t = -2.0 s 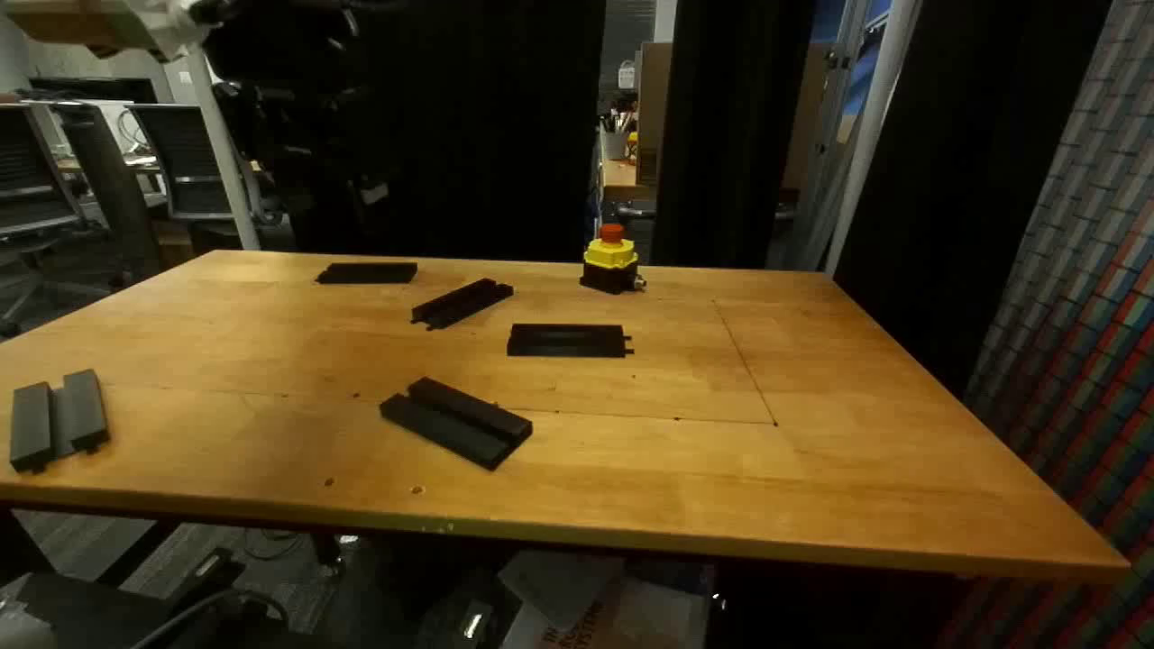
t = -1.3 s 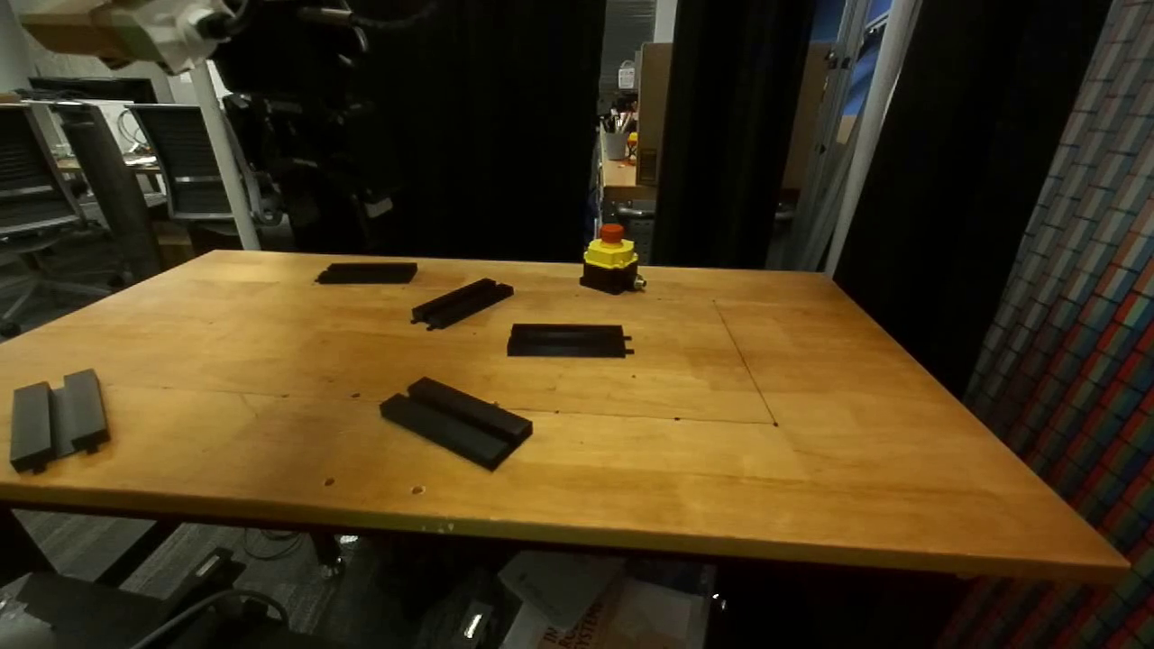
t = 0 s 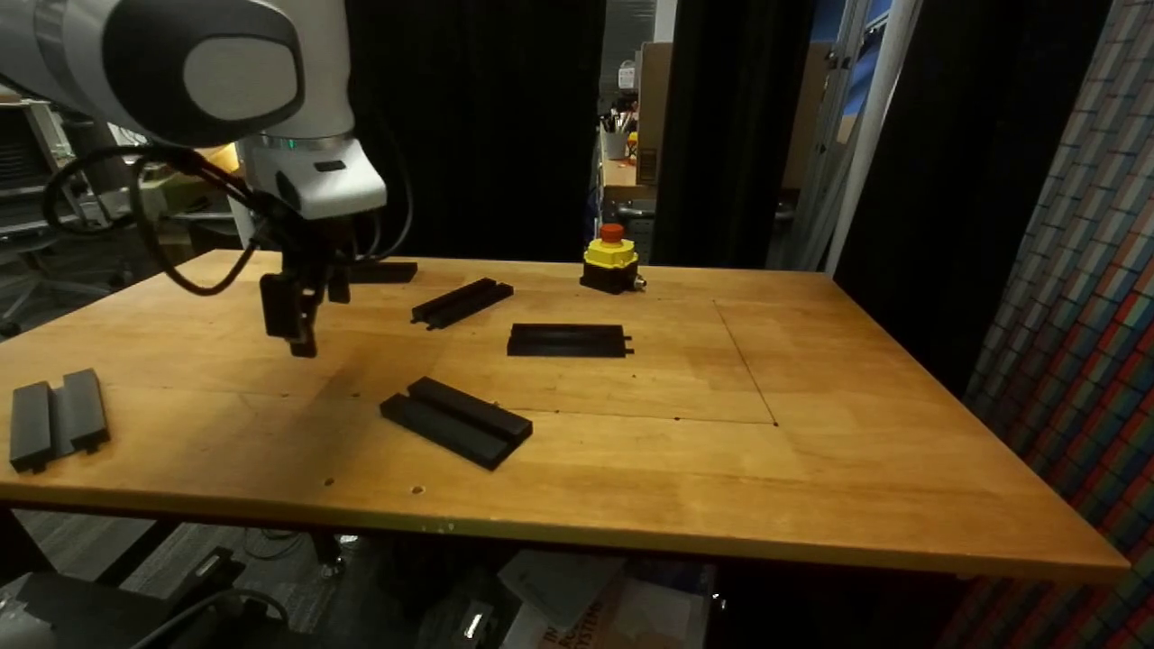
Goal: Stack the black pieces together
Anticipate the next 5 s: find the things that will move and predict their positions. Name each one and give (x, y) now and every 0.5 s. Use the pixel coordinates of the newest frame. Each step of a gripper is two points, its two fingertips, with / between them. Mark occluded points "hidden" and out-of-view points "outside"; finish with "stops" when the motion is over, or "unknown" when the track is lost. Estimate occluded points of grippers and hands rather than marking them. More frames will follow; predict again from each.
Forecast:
gripper: (309, 353)/(339, 304) (288, 352)/(349, 310) (355, 378)/(422, 341) (397, 386)/(451, 342) (399, 378)/(442, 329) (364, 395)/(410, 347) (356, 426)/(406, 378) (408, 427)/(449, 374) (415, 425)/(456, 369) (387, 435)/(436, 383) (393, 423)/(445, 375)

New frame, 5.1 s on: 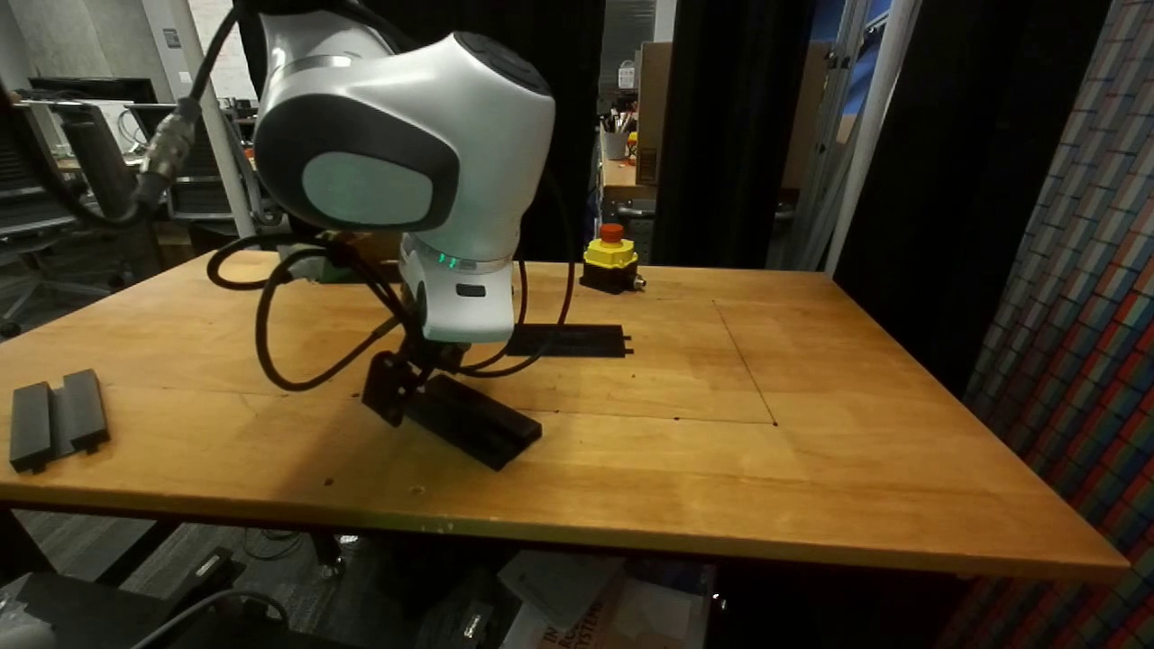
black grooved track piece: (469, 420) (469, 420) (470, 421) (489, 420) (561, 392) (598, 295) (557, 288) (538, 298) (523, 307) (535, 312) (548, 316)
gripper: (395, 421)/(448, 373) (408, 424)/(458, 376) (414, 443)/(460, 397) (438, 437)/(473, 400) (537, 415)/(551, 376) (580, 321)/(569, 286) (543, 313)/(529, 278) (519, 332)/(510, 298) (504, 325)/(501, 295) (516, 329)/(516, 300) (536, 336)/(536, 308)

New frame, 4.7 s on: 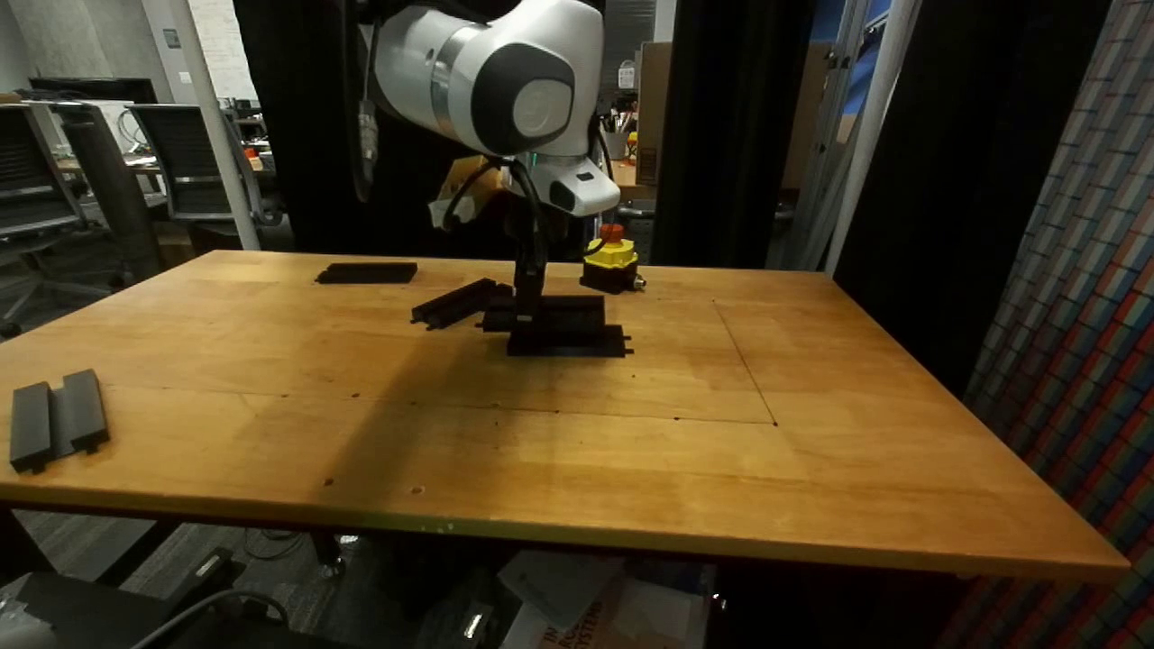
black grooved track piece: (543, 314) (553, 318) (562, 324) stops
gripper: (525, 333)/(525, 304) (542, 337)/(542, 309) (545, 340)/(543, 314) (539, 346)/(538, 320) (538, 346)/(537, 320) (538, 345)/(538, 320) (540, 346)/(539, 321) (545, 346)/(545, 313) (544, 302)/(528, 275) (500, 244)/(466, 225) (493, 274)/(446, 259)

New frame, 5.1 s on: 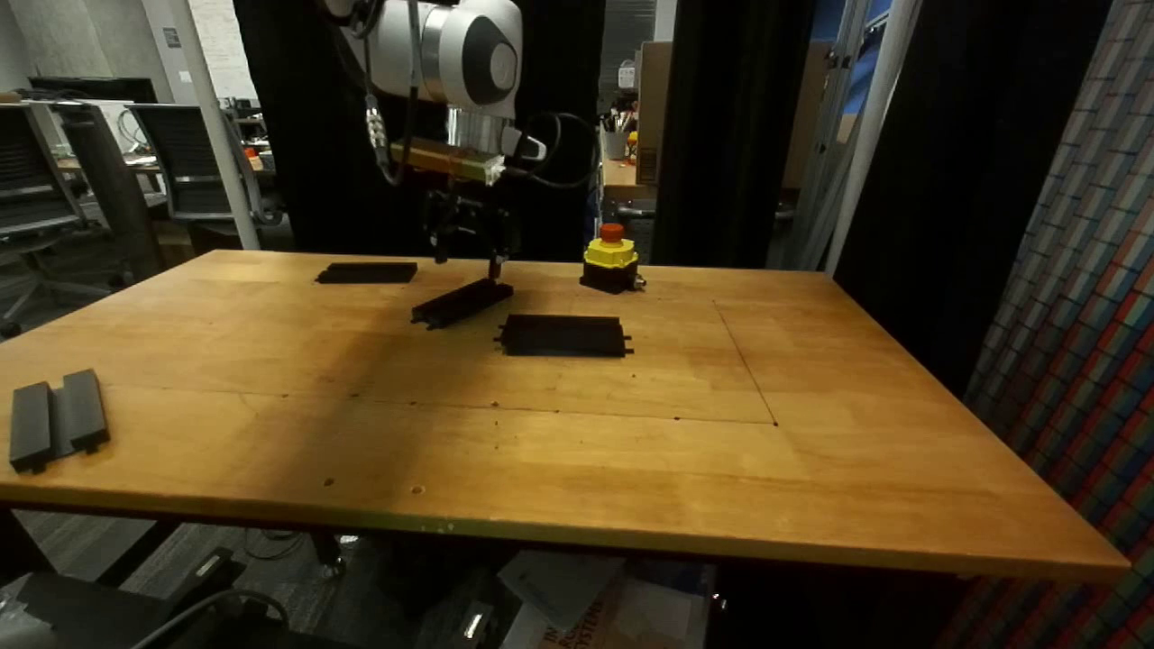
black grooved track piece: (462, 303) (462, 303) (462, 303) (462, 303) (463, 303) (466, 302) (457, 295) (446, 275) (417, 260) (372, 248) (357, 245)
gripper: (495, 279)/(445, 265) (488, 291)/(438, 283) (489, 292)/(442, 283) (499, 295)/(455, 285) (500, 305)/(456, 295) (497, 306)/(464, 298) (485, 298)/(448, 293) (473, 281)/(431, 282) (442, 260)/(401, 267) (387, 250)/(351, 261) (370, 234)/(346, 247)

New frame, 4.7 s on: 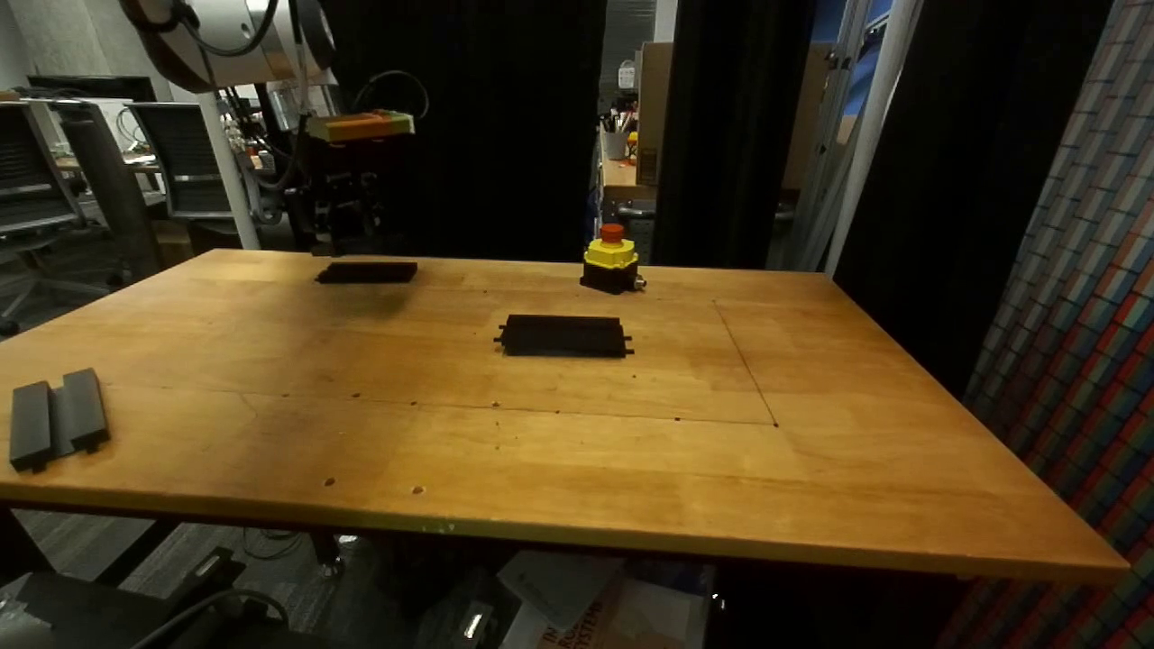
black grooved track piece: (357, 243) (357, 245) (357, 247) (361, 261) (366, 262) stops
gripper: (376, 243)/(343, 256) (370, 232)/(352, 246) (364, 243)/(358, 258) (361, 257)/(352, 272) stops

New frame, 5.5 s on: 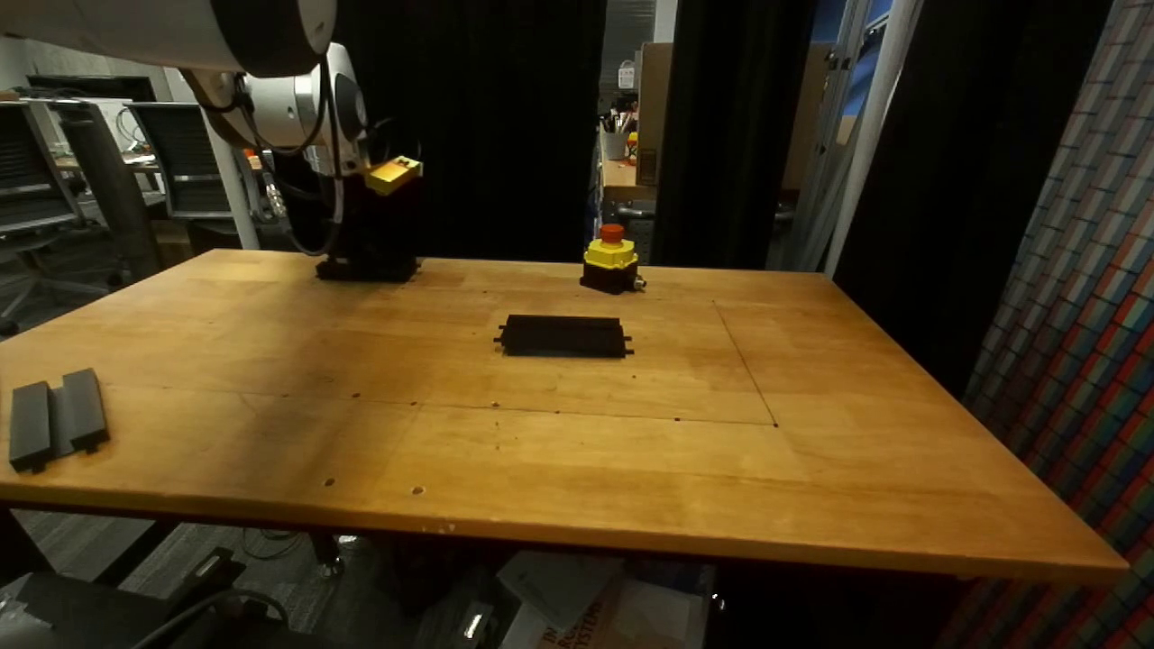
black grooved track piece: (370, 265) (370, 265) (370, 265) (385, 256) (416, 240) (475, 217) (503, 213) (529, 229) (538, 256) (544, 272) (549, 287)
black grooved track piece: (368, 272) (368, 272) (368, 272) (383, 264) (415, 249) (473, 226) (501, 222) (527, 238) (536, 265) (542, 282) (547, 298)
gripper: (374, 255)/(354, 274) (378, 263)/(357, 283) (376, 268)/(358, 283) (382, 267)/(364, 281) (426, 240)/(409, 253) (492, 221)/(474, 232) (511, 224)/(494, 234) (532, 238)/(518, 250) (547, 265)/(537, 280) (549, 278)/(541, 295) (553, 293)/(545, 312)

